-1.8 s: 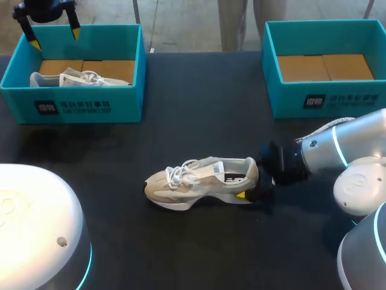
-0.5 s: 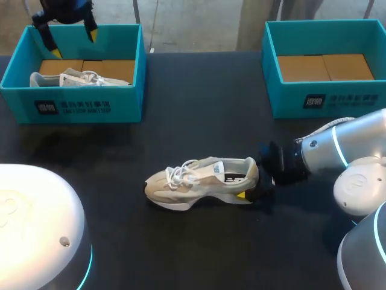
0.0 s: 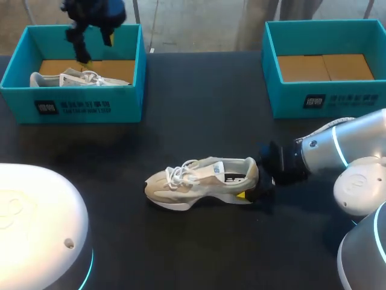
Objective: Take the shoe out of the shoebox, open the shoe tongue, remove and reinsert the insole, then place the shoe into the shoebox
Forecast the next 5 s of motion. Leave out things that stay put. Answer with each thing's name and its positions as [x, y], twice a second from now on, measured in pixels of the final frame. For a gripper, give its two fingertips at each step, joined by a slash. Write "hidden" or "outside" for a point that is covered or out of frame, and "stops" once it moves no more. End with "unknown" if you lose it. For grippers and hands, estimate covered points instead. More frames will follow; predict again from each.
robot's left gripper: [107, 46]/[90, 68] [125, 59]/[126, 85] [128, 68]/[140, 94] [127, 68]/[139, 94] [90, 44]/[111, 61] [96, 49]/[117, 69] [103, 45]/[122, 66] [109, 50]/[128, 70] [120, 61]/[147, 78] [120, 62]/[146, 79] [125, 63]/[152, 80]

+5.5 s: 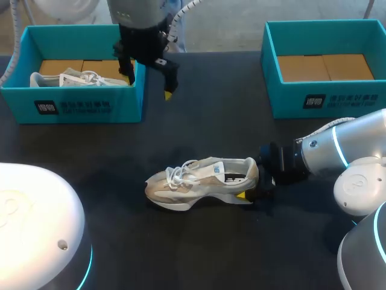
robot's left gripper: [133, 83]/[166, 95] [145, 111]/[180, 119] [155, 121]/[190, 130] [155, 121]/[190, 130] [158, 128]/[193, 138] [180, 153]/[214, 159] [188, 157]/[222, 164] [196, 164]/[228, 172] [191, 167]/[223, 176] [191, 165]/[222, 172] [188, 165]/[213, 170]

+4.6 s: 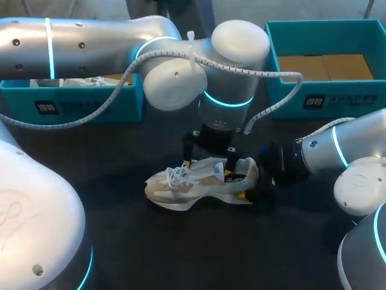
robot's left gripper: [191, 165]/[222, 172] [189, 165]/[209, 169] [197, 167]/[199, 167] [179, 162]/[180, 163] [158, 169]/[159, 169] [154, 171]/[155, 172] [146, 182]/[147, 182] [141, 173]/[154, 176] [136, 143]/[165, 156] [153, 134]/[167, 151] [189, 129]/[190, 131]

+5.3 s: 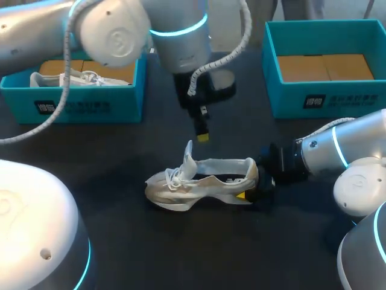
robot's left gripper: [204, 139]/[204, 139] [212, 144]/[212, 144] [217, 156]/[217, 157] [214, 172]/[214, 172] [217, 177]/[217, 177] [219, 183]/[219, 183] [218, 192]/[218, 193] [218, 181]/[217, 199] [219, 180]/[218, 193] [216, 175]/[214, 191] [216, 180]/[214, 192]

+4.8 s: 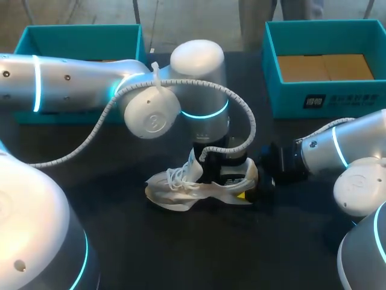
blue and black insole: [204, 186] [204, 185] [204, 180] [205, 175] [206, 170] [208, 164] [215, 165] [217, 168] stops
robot's left gripper: [216, 178]/[214, 192] [216, 186]/[216, 188] [214, 178]/[214, 179] [211, 169]/[211, 170] [210, 164]/[210, 165] [213, 156]/[213, 157] [223, 157]/[223, 158] [228, 149]/[230, 168] [227, 148]/[230, 179] [225, 153]/[228, 185] [229, 152]/[231, 175]

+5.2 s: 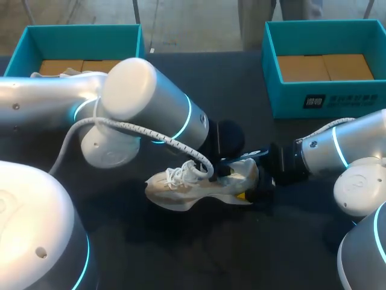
blue and black insole: [217, 168] [220, 165] [226, 152] [235, 123] [248, 93] [252, 82] [265, 70] [278, 61] [276, 65] [263, 68] [255, 72]
robot's left gripper: [229, 156]/[231, 171] [233, 161]/[233, 163] [235, 145]/[236, 147] [244, 113]/[244, 115] [257, 79]/[258, 81] [263, 70]/[264, 71] [276, 60]/[276, 61] [287, 36]/[288, 36] [284, 36]/[285, 36] [271, 48]/[271, 48] [259, 53]/[259, 53]

